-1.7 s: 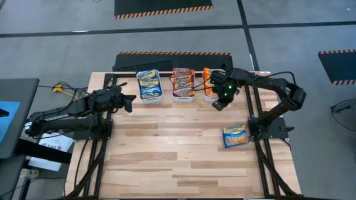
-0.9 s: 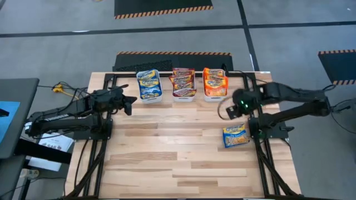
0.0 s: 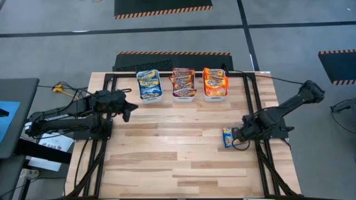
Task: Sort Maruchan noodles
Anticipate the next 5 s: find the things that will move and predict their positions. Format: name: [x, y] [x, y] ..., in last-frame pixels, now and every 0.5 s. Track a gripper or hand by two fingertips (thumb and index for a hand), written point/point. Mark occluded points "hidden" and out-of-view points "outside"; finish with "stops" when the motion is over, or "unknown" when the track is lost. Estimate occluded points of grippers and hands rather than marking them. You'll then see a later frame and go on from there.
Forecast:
blue Maruchan noodle packet: [235, 136] [235, 136] [235, 136] hidden hidden hidden [236, 132] [235, 132] [230, 133] [222, 134] hidden
robot's left gripper: [138, 106]/[138, 106] [138, 107]/[138, 107] [138, 107]/[138, 107] [138, 106]/[138, 106] [138, 104]/[138, 104] [137, 103]/[137, 103] [137, 103]/[137, 103] [137, 103]/[137, 103] [137, 103]/[137, 103] [138, 106]/[138, 106] [139, 114]/[139, 114]
robot's right gripper: [241, 138]/[250, 138] [239, 139]/[248, 140] [226, 145]/[235, 146] [212, 153]/[219, 152] [222, 149]/[229, 143] [233, 148]/[237, 140] [231, 146]/[234, 137] [230, 144]/[232, 139] [229, 140]/[229, 140] [213, 140]/[213, 140] [200, 136]/[200, 136]

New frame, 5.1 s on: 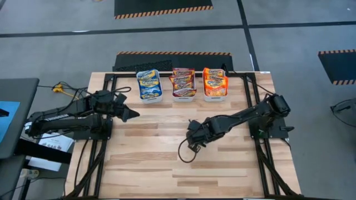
blue Maruchan noodle packet: hidden [180, 124] [172, 118] [170, 114] [170, 113] [171, 114] [171, 116] [169, 114] [169, 114] [167, 116] [164, 119]
passer-by's hand: outside outside outside outside outside outside outside [306, 67]/[299, 66] [311, 96]/[304, 94] outside outside
robot's left gripper: [139, 114]/[140, 115] [141, 114]/[144, 113] [148, 114]/[151, 112] [154, 114]/[156, 110] [161, 114]/[162, 109] [163, 109]/[165, 105] [162, 112]/[164, 108] [163, 113]/[164, 109] [164, 110]/[165, 109] [165, 112]/[165, 112] [163, 116]/[163, 116]
robot's right gripper: [196, 136]/[196, 136] [183, 132]/[183, 132] [176, 122]/[176, 122] [173, 116]/[173, 115] [173, 114]/[173, 114] [173, 116]/[173, 116] [171, 115]/[171, 115] [167, 113]/[167, 113] [168, 113]/[168, 113] [169, 115]/[169, 114] [168, 119]/[170, 115]

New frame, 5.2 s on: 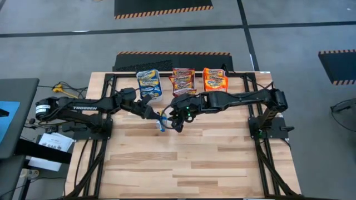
blue Maruchan noodle packet: [162, 121] [162, 122] [163, 122] [164, 116] [162, 116] [162, 117] [163, 116] [167, 110] [169, 104] [173, 102] [176, 102]
robot's left gripper: [162, 118]/[162, 118] [161, 122]/[161, 122] [163, 120]/[163, 120] [163, 113]/[163, 113] [163, 111]/[163, 111] [163, 110]/[163, 110] [163, 108]/[163, 108] [162, 106]/[163, 108] [161, 95]/[162, 96] stops
robot's right gripper: [167, 119]/[169, 113] [168, 109]/[170, 103] [171, 105]/[170, 98] [171, 109]/[167, 102] [168, 112]/[164, 105] [165, 113]/[163, 110] [165, 110]/[165, 110] [170, 107]/[170, 107] [174, 97]/[174, 97] [176, 98]/[176, 98] [178, 99]/[178, 98]

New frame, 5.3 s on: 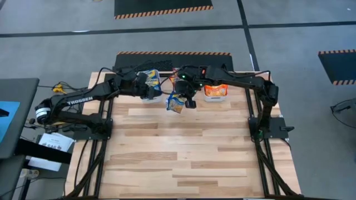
blue Maruchan noodle packet: [176, 102] [178, 105] [179, 108] [177, 109] [177, 109] [174, 108] [167, 104] [168, 111] stops
robot's left gripper: [160, 91]/[162, 91] [168, 97]/[170, 98] [174, 99]/[176, 100] [175, 100]/[177, 102] [176, 103]/[176, 104] [175, 103]/[175, 103] [170, 98]/[170, 98] [168, 94]/[168, 94] [168, 94]/[168, 94] [159, 96]/[159, 96] [146, 101]/[146, 101]
robot's right gripper: [179, 98]/[179, 98] [181, 100]/[181, 100] [183, 100]/[183, 100] [180, 103]/[180, 103] [180, 103]/[180, 103] [180, 103]/[180, 100] [185, 100]/[185, 93] [186, 96]/[187, 90] [184, 97]/[184, 89] [180, 107]/[178, 98] [176, 118]/[173, 111]

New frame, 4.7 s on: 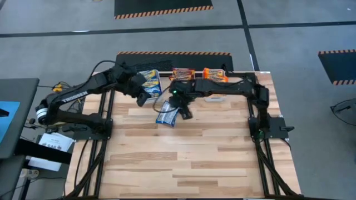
blue Maruchan noodle packet: [169, 113] [169, 113] [164, 112] [160, 111] [164, 114] [171, 116] [175, 117] stops
robot's left gripper: [152, 96]/[152, 96] [144, 103]/[144, 103] [144, 103]/[144, 103] [144, 102]/[144, 102] [144, 102]/[144, 102] [143, 100]/[143, 100] [136, 96]/[136, 96] [134, 98]/[134, 98] [131, 101]/[131, 101] [133, 100]/[133, 100] [134, 107]/[134, 107]
robot's right gripper: [177, 112]/[174, 104] [178, 116]/[175, 109] [170, 113]/[167, 105] [168, 111]/[167, 109] [171, 111]/[171, 111] [170, 108]/[170, 108] [167, 112]/[168, 110] [179, 122]/[181, 117] [193, 123]/[194, 119] [189, 119]/[192, 117] [184, 123]/[188, 121]

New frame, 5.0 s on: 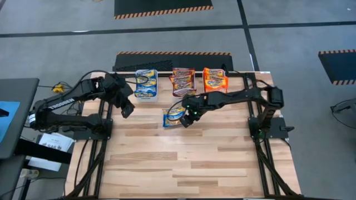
blue Maruchan noodle packet: [175, 117] [175, 117] [175, 117] [172, 119] [164, 124] [157, 127] [151, 130] stops
robot's left gripper: [134, 107]/[134, 107] [143, 113]/[143, 113] [150, 116]/[150, 116] [148, 118]/[148, 118] [147, 120]/[147, 120] [147, 122]/[147, 122] [143, 124]/[143, 124] [141, 136]/[141, 136] [148, 142]/[148, 142] [148, 145]/[148, 145] [143, 140]/[143, 140]
robot's right gripper: [184, 123]/[188, 121] [182, 123]/[187, 120] [182, 117]/[187, 115] [178, 117]/[183, 115] [166, 120]/[171, 120] [159, 122]/[164, 120] [154, 115]/[157, 111] [151, 115]/[153, 109] [152, 122]/[154, 117] [152, 122]/[153, 116] [154, 121]/[156, 116]

